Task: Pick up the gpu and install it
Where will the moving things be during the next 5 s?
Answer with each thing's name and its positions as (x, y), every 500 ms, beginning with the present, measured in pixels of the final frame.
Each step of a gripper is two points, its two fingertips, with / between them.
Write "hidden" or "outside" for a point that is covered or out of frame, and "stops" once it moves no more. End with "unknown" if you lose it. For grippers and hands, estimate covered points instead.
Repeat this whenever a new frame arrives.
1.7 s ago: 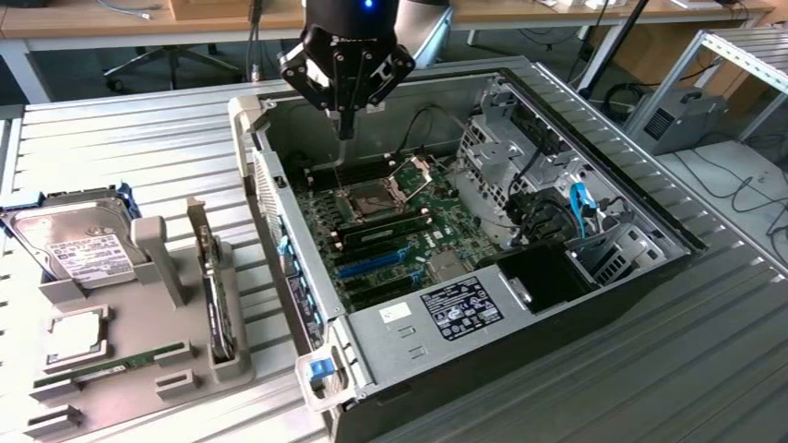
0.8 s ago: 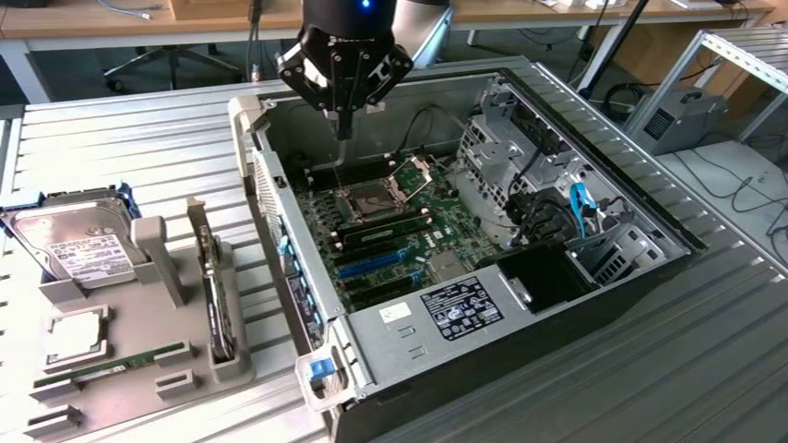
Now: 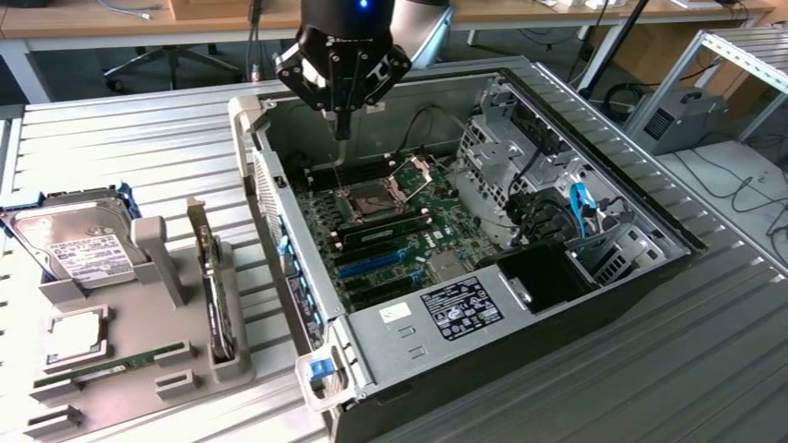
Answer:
gripper: (341, 133)/(341, 134) (338, 134)/(338, 134) (332, 135)/(331, 135) (331, 135)/(330, 135) (330, 136)/(329, 136) (329, 136)/(328, 136) (327, 136)/(327, 136) (325, 136)/(325, 136) stops

